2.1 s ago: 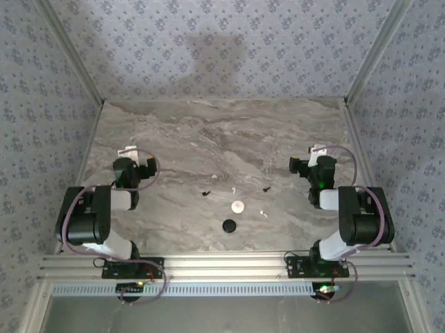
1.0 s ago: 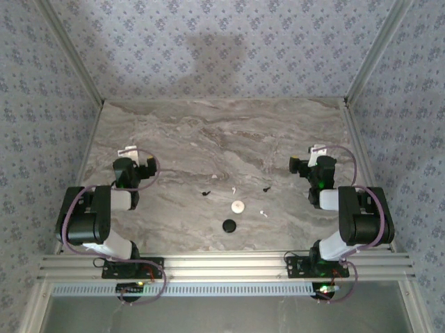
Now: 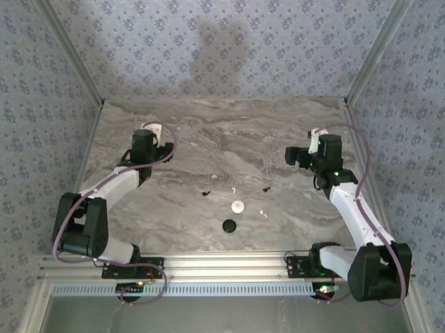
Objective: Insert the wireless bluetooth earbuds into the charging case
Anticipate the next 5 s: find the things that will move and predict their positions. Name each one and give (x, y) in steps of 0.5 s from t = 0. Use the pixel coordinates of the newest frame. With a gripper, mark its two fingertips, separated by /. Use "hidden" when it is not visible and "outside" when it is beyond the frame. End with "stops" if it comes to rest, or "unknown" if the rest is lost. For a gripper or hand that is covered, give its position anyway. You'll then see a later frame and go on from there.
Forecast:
robot's left gripper: (149, 143)/(168, 145) (161, 155)/(178, 156) (162, 162)/(178, 162) (161, 162)/(178, 162) (161, 163)/(177, 162) (163, 165)/(179, 165) (166, 162)/(179, 161) (169, 165)/(182, 163) (182, 163)/(192, 162) (193, 166)/(201, 166) (202, 171)/(209, 172)
robot's right gripper: (290, 150)/(315, 151) (261, 176)/(279, 177) (235, 198)/(252, 198) (231, 202)/(248, 203) (233, 205)/(246, 206) (235, 205)/(246, 205) (235, 191)/(245, 191) (241, 192)/(252, 193) (232, 180)/(241, 176) (225, 178)/(230, 169) (220, 180)/(223, 169)

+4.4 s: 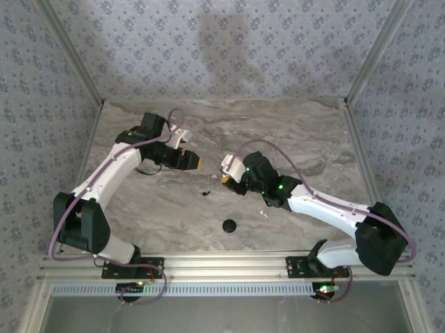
white round charging case: hidden hidden hidden hidden hidden (211, 170) (212, 172) (213, 172) (215, 172) (221, 163) (222, 153)
robot's left gripper: (192, 165)/(200, 166) (201, 170)/(208, 172) (202, 170)/(209, 172) (206, 169)/(212, 171) (207, 168)/(210, 169) (210, 169)/(211, 172) (210, 172)/(210, 175) (209, 173)/(209, 177) (208, 170)/(208, 181) (205, 159)/(207, 169) (211, 145)/(213, 154)
robot's right gripper: (225, 178)/(230, 169) (221, 180)/(224, 169) (212, 177)/(214, 166) (207, 176)/(209, 165) (206, 178)/(212, 157) (227, 173)/(234, 156) (219, 174)/(222, 159) (213, 180)/(213, 170) (217, 174)/(217, 170) (224, 163)/(225, 159) (227, 148)/(228, 144)

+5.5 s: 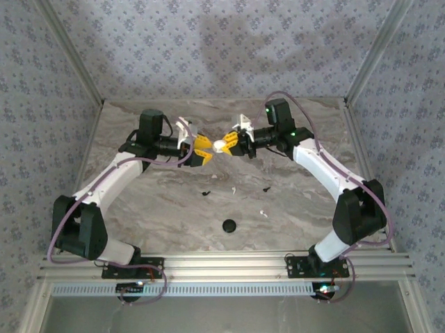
white round charging case: (220, 146) (214, 147) (212, 148) (212, 148) (211, 147) (211, 148) (207, 156) (206, 160) stops
robot's left gripper: (212, 147)/(212, 157) (211, 148)/(211, 158) (211, 149)/(211, 156) (211, 151)/(211, 155) (210, 150)/(210, 155) (210, 152)/(210, 157) (206, 162)/(207, 165) (205, 165)/(207, 168) stops
robot's right gripper: (222, 148)/(222, 145) (216, 149)/(216, 145) (214, 150)/(214, 147) (214, 152)/(214, 142) (215, 146)/(216, 136) (216, 141)/(217, 130) (234, 146)/(241, 140) (254, 186)/(265, 185) (240, 187)/(250, 186) (232, 185)/(241, 185) (231, 188)/(238, 188)

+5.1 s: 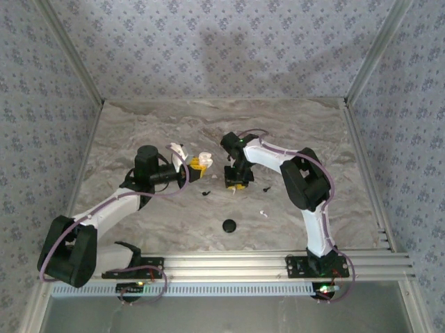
white round charging case: (205, 160) (204, 160) (206, 162) (212, 167) (215, 168) (217, 167) (216, 164) stops
robot's left gripper: (204, 164)/(206, 167) (204, 164)/(206, 167) (205, 166)/(206, 169) (210, 172)/(212, 175) (215, 172)/(216, 176) (215, 170)/(216, 174) (214, 167)/(216, 171) stops
robot's right gripper: (231, 188)/(238, 188) (232, 188)/(238, 188) (235, 188)/(239, 188) (241, 174)/(245, 174) (236, 156)/(239, 156) (225, 157)/(229, 157) (220, 159)/(224, 158) (220, 158)/(223, 157) (218, 159)/(222, 158) (217, 160)/(221, 159) (215, 159)/(219, 158)

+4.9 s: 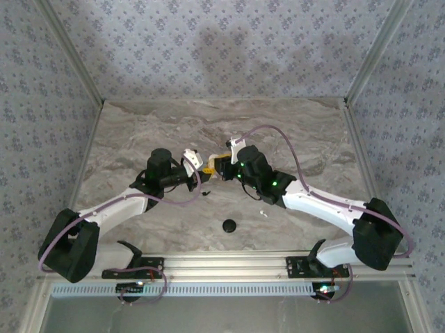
robot's right gripper: (215, 160)/(219, 158) (213, 161)/(218, 159) (211, 160)/(220, 157) (208, 159)/(220, 156) (218, 149)/(228, 147) (217, 160)/(225, 158) (215, 160)/(222, 159) (217, 160)/(227, 159) (238, 157)/(248, 151) (236, 175)/(241, 162) (229, 175)/(232, 163)

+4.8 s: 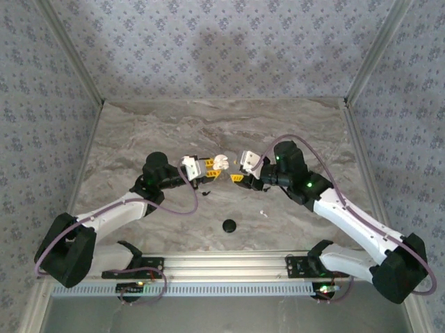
robot's right gripper: (232, 176)/(235, 164) (224, 174)/(227, 163) (225, 170)/(226, 163) (227, 168)/(228, 163) (226, 169)/(227, 164) (226, 168)/(227, 163) (225, 169)/(226, 165) (224, 173)/(226, 163) (231, 172)/(236, 159) (229, 174)/(232, 164) (226, 173)/(228, 167)

